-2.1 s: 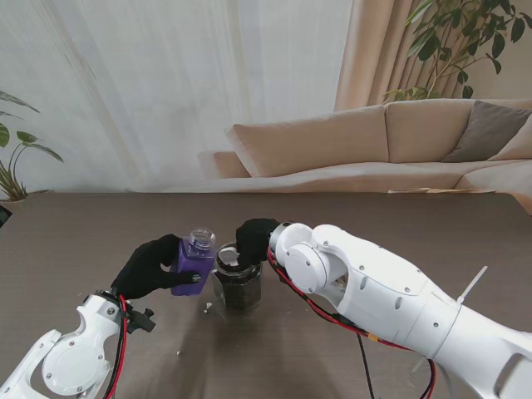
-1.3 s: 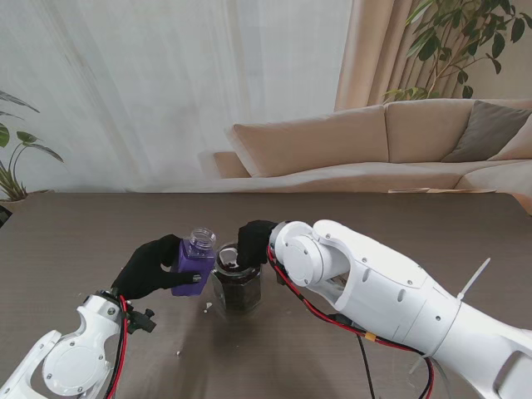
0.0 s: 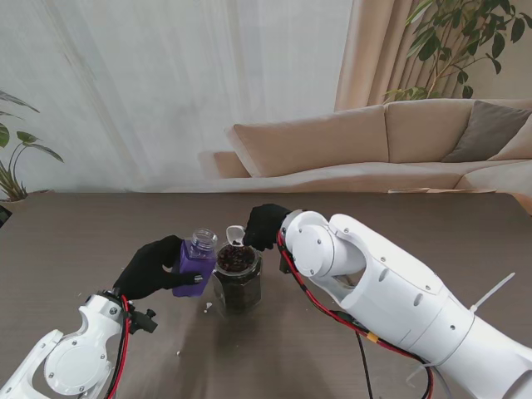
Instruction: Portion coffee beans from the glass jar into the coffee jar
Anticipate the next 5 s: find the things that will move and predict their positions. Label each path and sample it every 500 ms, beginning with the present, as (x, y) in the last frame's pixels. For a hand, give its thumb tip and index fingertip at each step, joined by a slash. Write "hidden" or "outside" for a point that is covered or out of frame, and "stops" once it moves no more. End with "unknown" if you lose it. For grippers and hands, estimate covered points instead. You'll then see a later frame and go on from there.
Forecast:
purple coffee jar: (194, 264) (200, 265) (205, 265) (206, 264) (207, 264) (207, 263) (206, 262) (205, 261) stops
white plastic scoop: (256, 234) (259, 224) (257, 223) (247, 229) (242, 234) (242, 233) (248, 230) (274, 222) (308, 237) (316, 270) (303, 295)
left hand: (201, 278)/(185, 242) (207, 279)/(192, 242) (211, 278)/(197, 241) (211, 277)/(198, 240) (212, 277)/(198, 239) (212, 276)/(198, 238) (212, 276)/(197, 238) (210, 275)/(195, 237) (209, 274)/(195, 235) stops
right hand: (244, 243)/(247, 234) (247, 230)/(248, 220) (243, 226)/(244, 215) (234, 234)/(234, 222) (229, 239)/(230, 227) (229, 238)/(229, 226) (234, 234)/(234, 222) (260, 223)/(262, 212) (294, 239)/(296, 227) (302, 270)/(304, 259) (288, 297)/(290, 286)

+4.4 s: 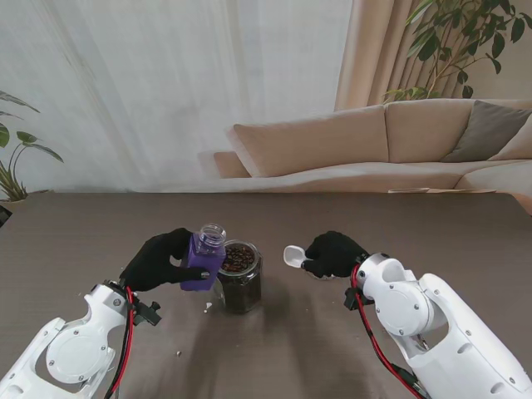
white plastic scoop: (318, 265) (305, 290) (303, 303) (303, 313) (302, 317) (302, 316) (304, 315) (297, 311) (299, 318) stops
right hand: (304, 265)/(307, 254) (291, 292)/(293, 281) (289, 304)/(290, 293) (290, 314)/(290, 303) (289, 319)/(290, 307) (289, 321)/(290, 306) (290, 322)/(292, 306) (296, 318)/(288, 303) (296, 318)/(290, 308) (304, 299)/(302, 284) (354, 287)/(344, 261)

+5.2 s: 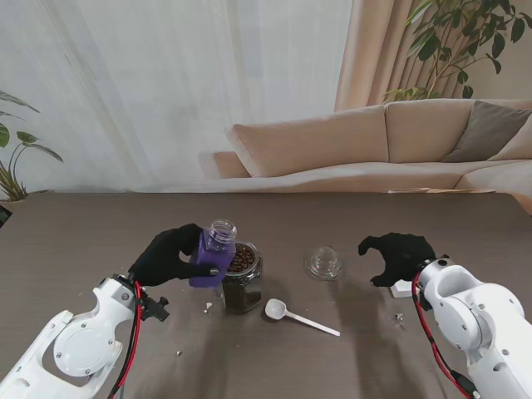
right hand: (373, 282)/(361, 251) (408, 288)/(393, 252) (419, 291)/(404, 255) (417, 293)/(403, 257) (413, 295)/(401, 261) (409, 295)/(400, 263) (407, 291)/(399, 261) (403, 288)/(396, 259) (400, 288)/(396, 259) (400, 292)/(397, 262) (398, 293)/(396, 263)

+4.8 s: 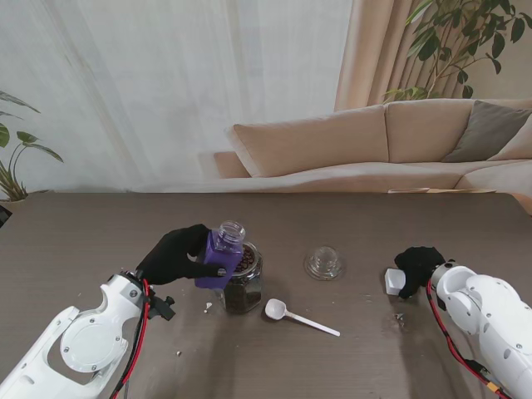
purple coffee jar: (219, 256) (219, 255) (218, 254) (222, 252) (228, 249) (236, 249) (239, 250) stops
white square cap: (399, 282) (393, 276) (377, 250) (355, 224) (328, 202) (286, 199) (267, 212) (262, 219) (259, 224) (255, 229) (255, 229)
left hand: (224, 272)/(212, 230) (223, 271)/(210, 229) (222, 270)/(209, 229) (226, 268)/(214, 225) (231, 266)/(220, 223) (239, 264)/(229, 221) (243, 265)/(234, 222) stops
right hand: (401, 295)/(397, 265) (394, 289)/(393, 259) (376, 265)/(383, 235) (352, 242)/(362, 210) (323, 221)/(336, 187) (282, 223)/(295, 185) (264, 235)/(275, 196) (261, 243)/(269, 202) (258, 248)/(264, 206) (256, 252)/(259, 209) (256, 252)/(259, 209)

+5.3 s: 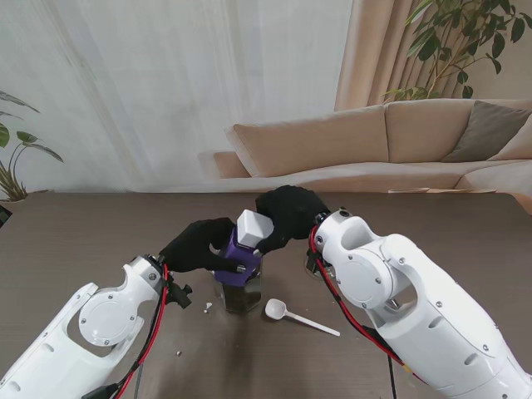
right hand: (255, 252)/(258, 209) (258, 249)/(255, 209) (259, 247)/(249, 205) (261, 243)/(256, 209) (254, 242)/(261, 212) (248, 238)/(263, 213) (261, 249)/(258, 215) (269, 248)/(249, 214) (267, 250)/(249, 216) (258, 249)/(263, 214) (253, 244)/(263, 212)

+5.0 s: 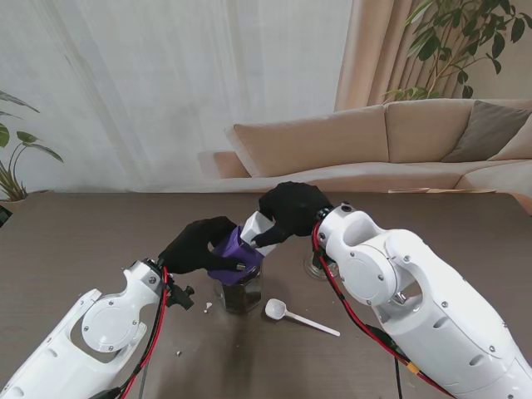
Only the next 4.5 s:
right hand: (253, 244)/(263, 212) (258, 249)/(254, 210) (265, 243)/(264, 210) (268, 245)/(267, 213) (270, 247)/(263, 211) (265, 247)/(263, 212) (262, 247)/(262, 211) (254, 240)/(264, 212) (250, 236)/(268, 213) (245, 232)/(269, 214)

